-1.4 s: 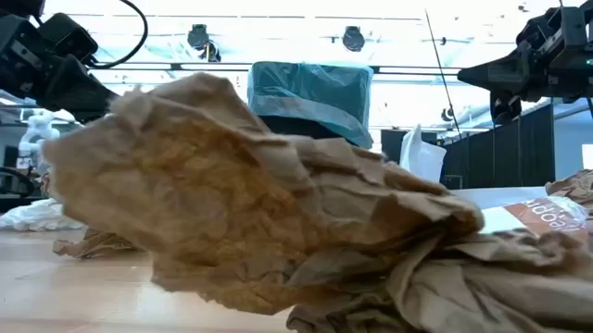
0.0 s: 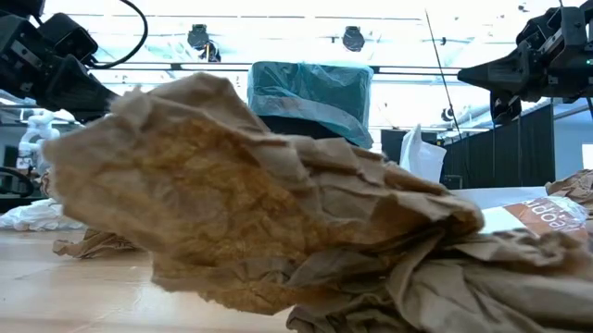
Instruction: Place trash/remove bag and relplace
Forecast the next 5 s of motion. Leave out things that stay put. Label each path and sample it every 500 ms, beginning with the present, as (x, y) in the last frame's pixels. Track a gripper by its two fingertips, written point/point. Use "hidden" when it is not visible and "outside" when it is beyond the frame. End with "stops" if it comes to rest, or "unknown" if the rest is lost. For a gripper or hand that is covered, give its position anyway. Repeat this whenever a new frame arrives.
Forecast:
robot's left gripper: (131, 112)/(130, 111) (131, 112)/(130, 111) (131, 112)/(130, 111) (131, 112)/(130, 111) (131, 112)/(130, 111) (132, 113)/(132, 111) (131, 113)/(131, 110) (135, 84)/(135, 82) outside outside (89, 16)/(88, 14)

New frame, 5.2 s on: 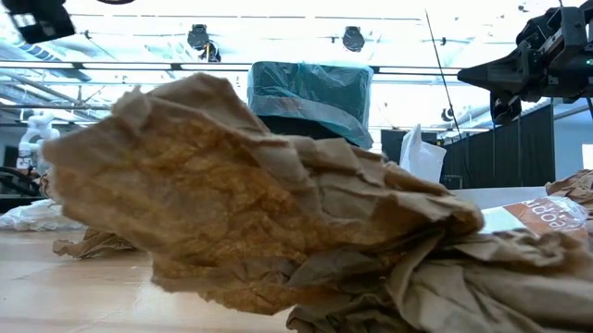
crumpled white paper: (42, 216) (42, 216) (42, 216) (41, 216) (35, 180) (72, 86) (175, 6) (262, 19) hidden hidden hidden
robot's left gripper: (65, 33)/(64, 31) (27, 99)/(22, 92) (65, 153)/(60, 148) (63, 219)/(60, 221) (65, 205)/(65, 205) (97, 69)/(97, 68) outside (280, 16)/(280, 14) (298, 54)/(301, 50) stops

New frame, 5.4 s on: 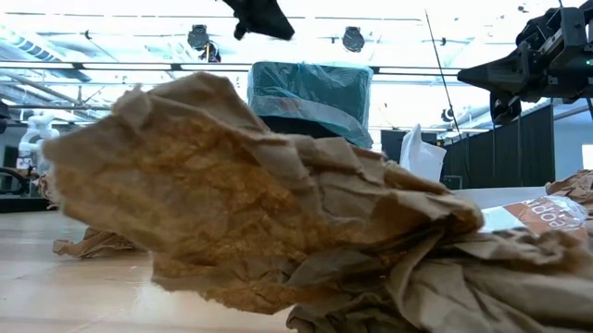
small brown paper wad: hidden hidden hidden hidden hidden hidden hidden (120, 89) (174, 52) (264, 27) hidden
robot's left gripper: (290, 34)/(292, 29) outside (152, 40)/(151, 32) (137, 86)/(138, 75) (133, 124)/(138, 110) (148, 172)/(157, 159) (141, 232)/(144, 235) (119, 158)/(119, 157) (180, 44)/(180, 43) (284, 15)/(285, 14) (317, 48)/(322, 44)

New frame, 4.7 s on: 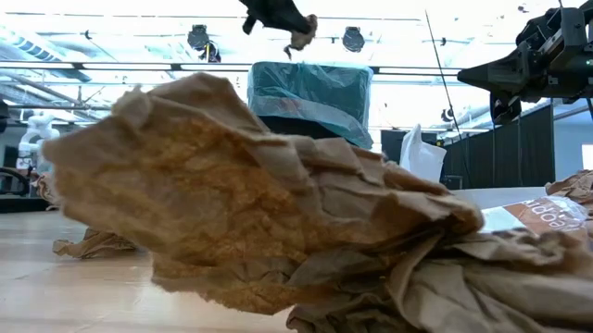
crumpled brown paper towel: (95, 227) (95, 227) (95, 227) (95, 227) (95, 227) (95, 227) (80, 225) (67, 226) (65, 222) (65, 216) (65, 216)
white and orange plastic wrapper: (532, 218) (532, 218) (532, 218) (532, 218) (532, 218) (532, 218) (532, 218) (541, 219) (547, 220) stops
robot's left gripper: (310, 32)/(311, 31) (313, 51)/(323, 44) (281, 53)/(292, 40) (224, 6)/outside (106, 81)/(125, 63) (69, 173)/(93, 159) (84, 219)/(108, 203) (60, 228)/(68, 220) (71, 216)/(71, 216) (109, 143)/(109, 143) (175, 114)/(191, 66)

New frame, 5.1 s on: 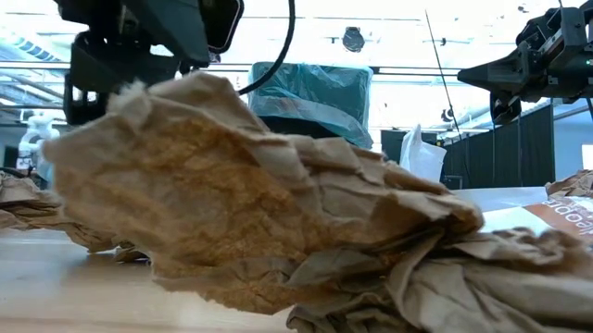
crumpled brown paper towel: (65, 216) (65, 216) (76, 182) (88, 148) (176, 41) (267, 7) hidden hidden hidden hidden hidden
robot's left gripper: (173, 116)/(189, 59) (74, 130)/(69, 73) outside (70, 169)/(68, 169) (167, 50)/(167, 50) (264, 13)/(264, 12) (312, 52)/(318, 46) (287, 49)/(300, 35) (179, 31)/(194, 21) (122, 77)/(137, 65) (58, 88)/(64, 65)
robot's right gripper: (457, 76)/(457, 76) (457, 76)/(457, 76) (457, 76)/(457, 76) (457, 76)/(457, 76) (457, 76)/(457, 76) (457, 76)/(457, 76) (457, 77)/(457, 77) (457, 77)/(457, 77) (457, 70)/(457, 70) (451, 30)/(451, 30) (473, 59)/(473, 59)

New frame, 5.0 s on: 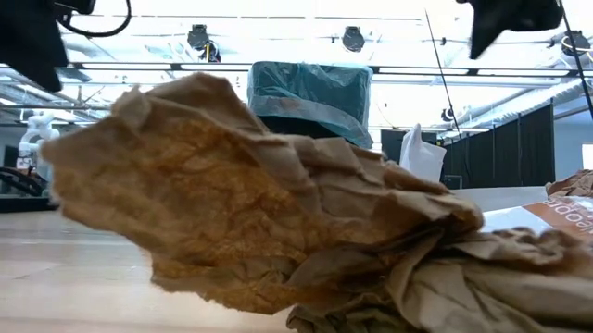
pink and white wad: hidden hidden hidden hidden (488, 138) (440, 62) (357, 34) hidden hidden hidden hidden
robot's left gripper: (58, 88)/(64, 65) (73, 85)/(79, 63) (93, 81)/(107, 59) (116, 83)/(135, 61) (109, 85)/(126, 63) (99, 77)/(103, 52) (131, 63)/(134, 39) (138, 50)/(141, 22) (136, 53)/(138, 26) (133, 53)/(132, 25) (124, 53)/(122, 24)
robot's right gripper: (473, 59)/(473, 59) (476, 118)/(476, 118) (480, 177)/(486, 178) (479, 214)/(498, 217) (491, 193)/(492, 193) (433, 48)/(433, 48) (328, 16)/(328, 16) (301, 60)/(311, 69) (343, 15)/(353, 32) (435, 59)/(449, 73) (456, 159)/(476, 174)

